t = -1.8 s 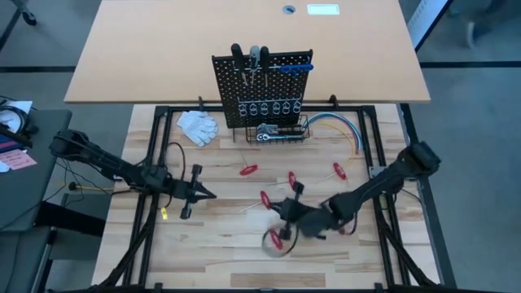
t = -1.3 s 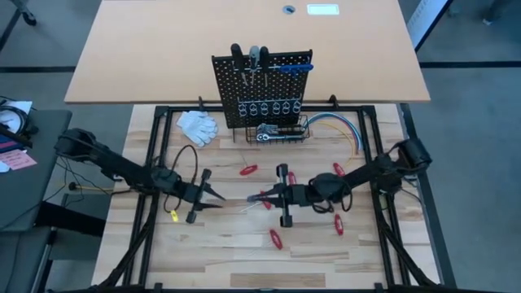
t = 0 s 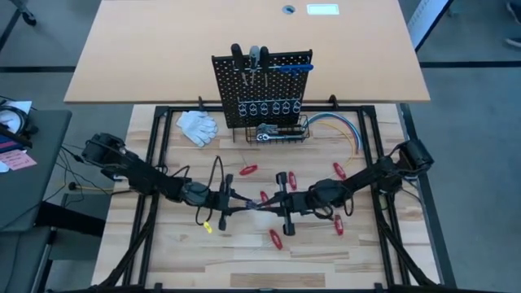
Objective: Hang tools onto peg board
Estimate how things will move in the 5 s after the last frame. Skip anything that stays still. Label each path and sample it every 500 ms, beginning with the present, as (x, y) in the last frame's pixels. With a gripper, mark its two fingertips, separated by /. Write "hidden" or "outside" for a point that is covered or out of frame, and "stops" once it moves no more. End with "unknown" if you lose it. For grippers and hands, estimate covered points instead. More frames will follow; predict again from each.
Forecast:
blue-handled screwdriver: (252, 205) (231, 185) (231, 184) (231, 184) (240, 171) (258, 125) (268, 92) (272, 79) (276, 67) (277, 63) (277, 63)
robot's left gripper: (252, 201)/(251, 206) (226, 182)/(226, 186) (227, 185)/(227, 189) (227, 185)/(227, 189) (222, 177)/(223, 186) (216, 175)/(218, 186) (220, 181)/(222, 191) stops
robot's right gripper: (257, 208)/(257, 207) (262, 190)/(264, 179) (256, 186)/(254, 180) (253, 181)/(253, 180) (260, 174)/(260, 174) (267, 150)/(267, 150) (279, 94)/(279, 94) (276, 79)/(276, 79) (275, 79)/(276, 79) (270, 91)/(277, 87) (264, 156)/(267, 146)

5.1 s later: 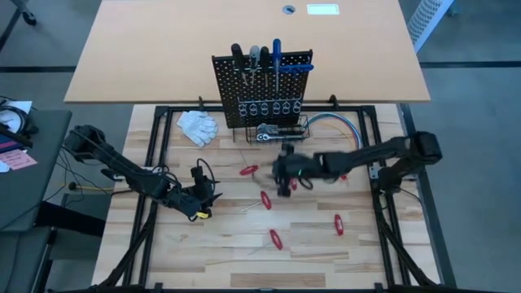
red T-handle hex key: (247, 168) (250, 166) (253, 165) (255, 164) (255, 164) (259, 168) (260, 170) (258, 172) stops
robot's left gripper: (220, 183)/(222, 193) (235, 171)/(236, 178) (250, 188)/(249, 192) (248, 173)/(249, 178) (247, 165)/(248, 171) (259, 191)/(258, 197) (245, 182)/(244, 188) (240, 183)/(240, 189) (240, 183)/(241, 189) (241, 183)/(241, 189) (238, 177)/(239, 184)
robot's right gripper: (265, 174)/(266, 164) (263, 201)/(264, 193) (263, 199)/(264, 191) (265, 197)/(266, 189) (265, 197)/(266, 189) (267, 199)/(268, 191) (265, 177)/(268, 169) (263, 172)/(264, 165) (261, 177)/(263, 167) (261, 177)/(262, 174) (260, 170)/(261, 166)

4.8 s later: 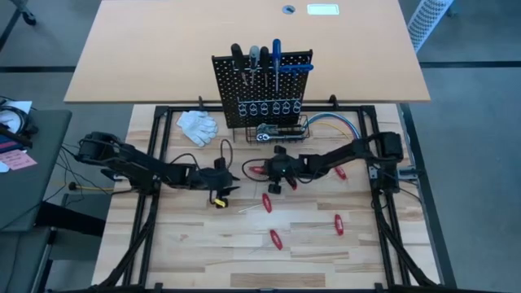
red T-handle hex key: (258, 172) (253, 175) (250, 182) (251, 184) (251, 184) (252, 184) (252, 184) (253, 184) (253, 184) (248, 153) (241, 115)
robot's left gripper: (240, 181)/(241, 187) (237, 174)/(238, 183) (240, 172)/(240, 183) (240, 169)/(240, 179) (242, 172)/(242, 181) (245, 170)/(245, 182) (249, 166)/(249, 180) (250, 174)/(249, 185) (252, 180)/(252, 182) (238, 136)/(239, 139) (233, 99)/(235, 101)
robot's right gripper: (261, 172)/(262, 169) (258, 172)/(259, 168) (255, 180)/(255, 176) (255, 181)/(256, 178) (256, 180)/(256, 177) (256, 181)/(256, 177) (256, 181)/(256, 177) (256, 181)/(256, 177) (256, 182)/(257, 175) (267, 180)/(270, 172) (273, 187)/(275, 179)

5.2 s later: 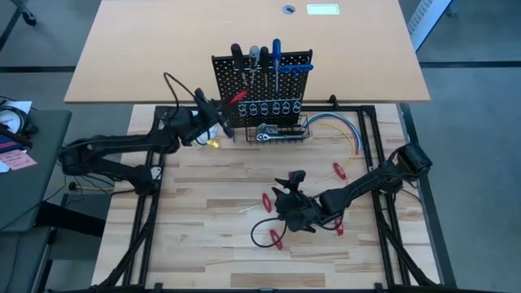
red T-handle hex key: (291, 181) (291, 181) (291, 181) (291, 181) (291, 181) hidden (291, 180) (283, 178) (270, 175) (256, 176) (255, 177)
robot's left gripper: (236, 97)/(237, 99) (234, 96)/(235, 98) (236, 98)/(238, 100) (234, 100)/(235, 102) (237, 100)/(238, 102) (227, 100)/(233, 110) (221, 137)/(224, 147) (232, 163)/(234, 173) (244, 173)/(246, 183) (250, 182)/(250, 191) (252, 186)/(251, 195)
robot's right gripper: (273, 187)/(275, 178) (273, 186)/(275, 178) (273, 186)/(275, 178) (273, 187)/(275, 178) (272, 185)/(275, 177) (279, 189)/(281, 180) (291, 187)/(298, 176) (288, 187)/(293, 180) (276, 180)/(278, 178) (264, 174)/(265, 171) (263, 176)/(264, 173)

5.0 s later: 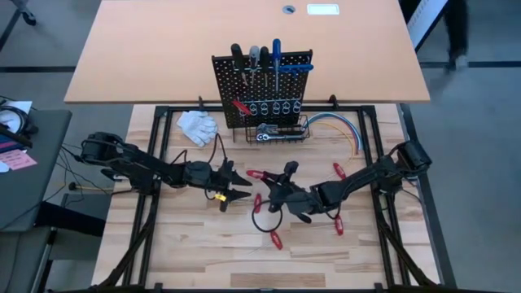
red T-handle hex key: (255, 177) (255, 177) (253, 181) (255, 186) hidden hidden hidden (285, 208) (286, 208) (284, 210) (280, 211)
red T-handle hex key: (255, 203) (255, 203) (255, 203) (255, 203) (253, 207) (252, 212) (246, 217) (242, 230) (240, 252) stops
robot's left gripper: (252, 186)/(251, 195) (256, 183)/(255, 191) (255, 187)/(255, 187) (254, 186)/(254, 186) (250, 185)/(250, 185) (243, 202)/(243, 202) (236, 208)/(236, 208) (232, 205)/(231, 206) (229, 225)/(223, 236) (237, 224)/(232, 234) (244, 212)/(240, 222)
robot's right gripper: (263, 176)/(264, 173) (263, 178)/(264, 175) (263, 181)/(264, 178) (259, 188)/(261, 180) (267, 195)/(268, 181) (264, 219)/(264, 205) (254, 219)/(250, 208) (249, 214)/(249, 212) (251, 222)/(247, 210) (283, 219)/(282, 206) (282, 210)/(282, 203)

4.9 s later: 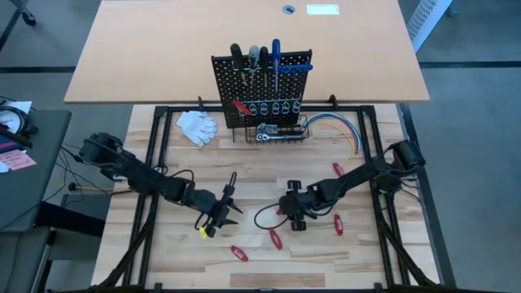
red T-handle hex key: (283, 212) (266, 211) (255, 210) (253, 211) (250, 209) (248, 206) (246, 204) hidden hidden (247, 186) (245, 186)
robot's left gripper: (243, 215)/(238, 224) (246, 197)/(244, 207) (248, 195)/(247, 204) (249, 197)/(249, 199) (246, 200)/(246, 200) (237, 211)/(237, 211) (236, 210)/(236, 210) (236, 209)/(236, 209) (238, 191)/(236, 197) (246, 180)/(245, 187) (246, 183)/(246, 183)
robot's right gripper: (284, 212)/(283, 202) (259, 209)/(259, 204) (255, 213)/(253, 208) (255, 213)/(253, 209) (256, 213)/(253, 206) (263, 210)/(259, 205) (250, 198)/(243, 199) (248, 203)/(244, 203) (256, 189)/(255, 187) (251, 183)/(251, 181) (250, 185)/(249, 180)

